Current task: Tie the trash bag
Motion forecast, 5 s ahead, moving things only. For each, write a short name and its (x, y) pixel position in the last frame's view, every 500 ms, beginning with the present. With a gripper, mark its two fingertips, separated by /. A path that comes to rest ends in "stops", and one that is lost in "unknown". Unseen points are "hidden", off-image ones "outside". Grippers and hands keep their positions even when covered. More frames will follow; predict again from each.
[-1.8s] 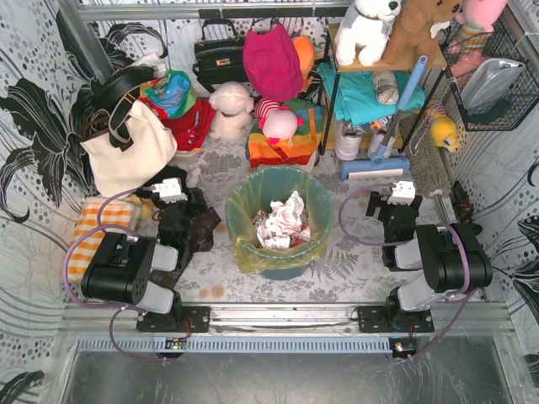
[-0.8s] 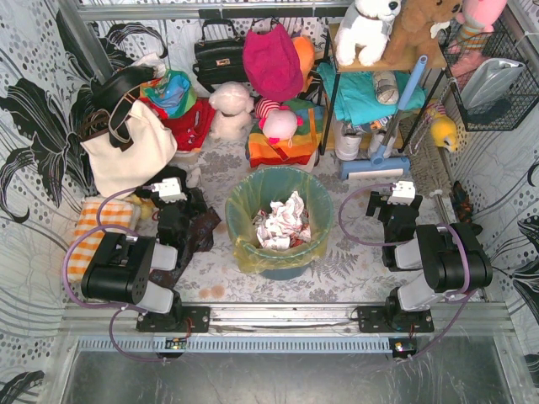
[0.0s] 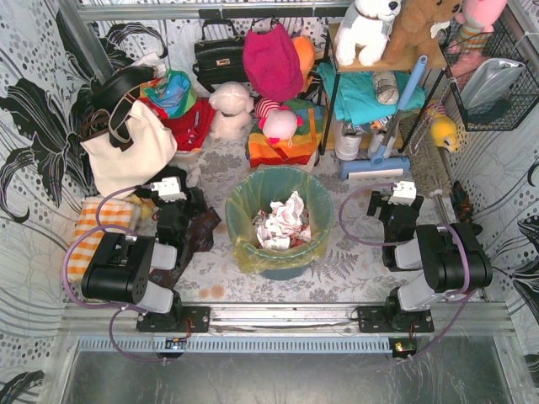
left gripper: (197, 188)/(146, 189) (186, 165)/(140, 178) (174, 143)/(133, 167) (201, 166)/(166, 166) (229, 188)/(200, 165) (240, 198)/(214, 164) (239, 198)/(213, 165) (241, 196)/(217, 161) (245, 192)/(222, 156) stops
right gripper: (374, 192)/(421, 196) (380, 169)/(427, 176) (385, 147)/(433, 156) (358, 166)/(394, 155) (330, 184)/(355, 154) (319, 193)/(340, 155) (321, 196)/(343, 157) (324, 198)/(346, 159) (338, 194)/(362, 159) (348, 199)/(373, 168) (335, 222)/(359, 192)

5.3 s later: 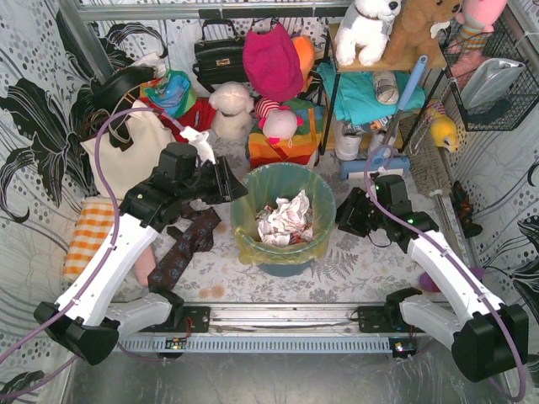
left gripper: (248, 193)/(223, 157) (248, 195)/(224, 159) (248, 195)/(224, 159) (248, 194)/(223, 159) (247, 194)/(220, 159) (214, 189)/(182, 163) (228, 234)/(211, 208) (233, 237)/(211, 208) (238, 241)/(213, 212) (240, 246)/(215, 221) (241, 244)/(225, 229)
right gripper: (335, 218)/(355, 188) (332, 234)/(348, 203) (328, 240)/(340, 220) (330, 236)/(335, 225) (334, 226)/(336, 219) (334, 222)/(336, 216) stops

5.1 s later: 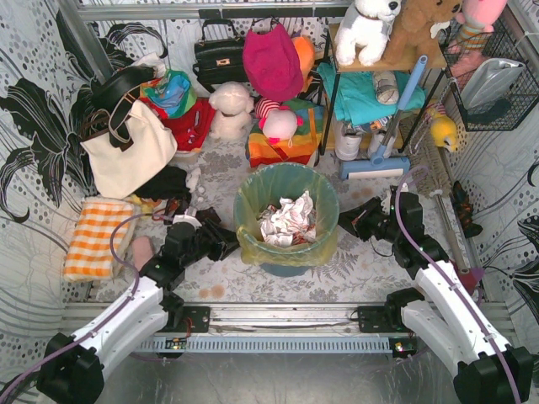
left gripper: (241, 243)/(227, 230) (241, 242)/(237, 236) (235, 228)/(233, 225) (231, 218)/(229, 216) (227, 212)/(225, 209) (222, 202)/(220, 198) (221, 195)/(219, 192) (225, 197)/(223, 193) (229, 198)/(228, 194) (233, 197)/(231, 194) (238, 193)/(236, 190)
right gripper: (338, 221)/(339, 214) (338, 221)/(339, 214) (339, 214)/(340, 208) (346, 210)/(347, 206) (353, 209)/(355, 206) (352, 193)/(354, 190) (350, 180)/(352, 177) (347, 191)/(349, 187) (343, 201)/(346, 198) (340, 203)/(342, 199) (331, 187)/(334, 183)

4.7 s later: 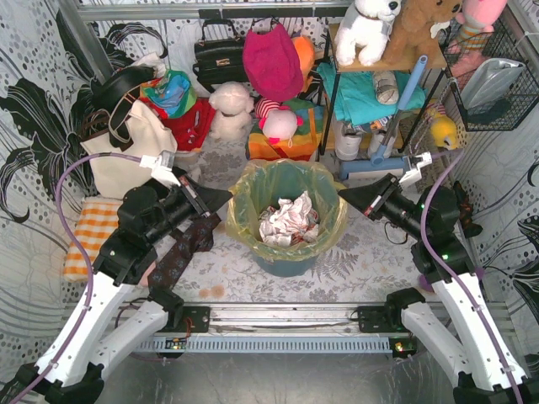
yellow trash bag: (286, 209) (287, 206) (292, 197) (288, 205) (286, 209) (286, 209) (285, 207) (284, 201) (280, 195) (273, 193) (278, 183)
teal trash bin: (286, 217) (287, 215) (292, 210) (289, 212) (288, 214) (288, 214) (288, 214) (285, 210) (281, 208) stops
left gripper: (233, 195)/(231, 192) (243, 191)/(240, 188) (244, 176)/(242, 173) (232, 183)/(221, 177) (230, 200)/(210, 183) (236, 222)/(211, 190) (235, 217)/(226, 206) (241, 190)/(235, 185) (245, 168)/(240, 163) (247, 159)/(244, 154) (236, 134)/(233, 129)
right gripper: (338, 194)/(340, 190) (326, 182)/(329, 178) (323, 165)/(327, 161) (326, 165)/(330, 161) (328, 165)/(331, 161) (329, 165)/(332, 161) (330, 166)/(334, 161) (337, 167)/(340, 163) (338, 160)/(341, 157) (332, 146)/(335, 142) (335, 114)/(339, 110)

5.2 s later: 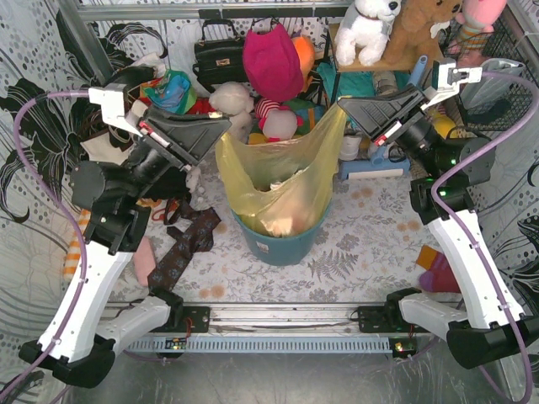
left gripper: (232, 125)/(229, 120) (232, 137)/(217, 125) (238, 145)/(218, 132) (238, 140)/(221, 129) (234, 135)/(224, 127) (230, 131)/(226, 126) (229, 130)/(226, 125) (228, 130)/(225, 125) (230, 132)/(225, 126) (228, 124)/(222, 118) (224, 113)/(220, 108)
right gripper: (337, 102)/(340, 98) (331, 134)/(344, 124) (326, 140)/(344, 130) (326, 132)/(341, 124) (327, 125)/(337, 118) (329, 124)/(338, 117) (336, 120)/(342, 115) (334, 119)/(340, 114) (334, 124)/(343, 117) (338, 116)/(345, 110) (342, 107)/(347, 101)

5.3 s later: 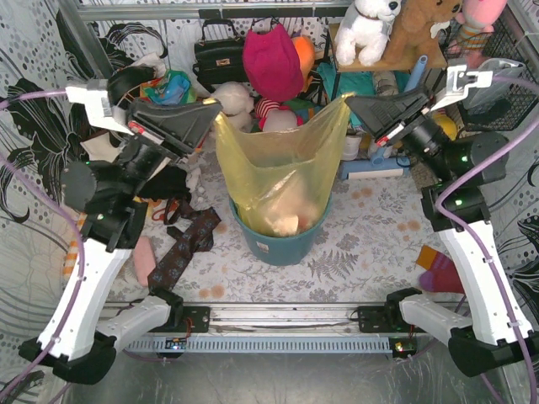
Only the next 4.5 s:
yellow trash bag: (280, 170) (288, 169) (290, 164) (279, 157) (277, 171) (285, 163) (282, 164) (278, 166) (284, 167) (290, 168)
teal trash bin: (280, 208) (290, 203) (299, 200) (281, 198) (280, 198) (293, 198) (291, 198) stops
left gripper: (222, 107)/(219, 102) (236, 100)/(232, 95) (236, 87)/(232, 83) (233, 74)/(228, 69) (243, 96)/(239, 91) (238, 82)/(234, 78) (240, 89)/(236, 85) (242, 97)/(238, 92) (247, 93)/(242, 89) (246, 99)/(242, 94)
right gripper: (344, 101)/(349, 96) (341, 97)/(346, 92) (334, 95)/(338, 90) (335, 94)/(339, 89) (319, 115)/(323, 110) (324, 97)/(328, 92) (321, 104)/(325, 99) (317, 111)/(322, 106) (325, 104)/(329, 99) (334, 98)/(339, 94)

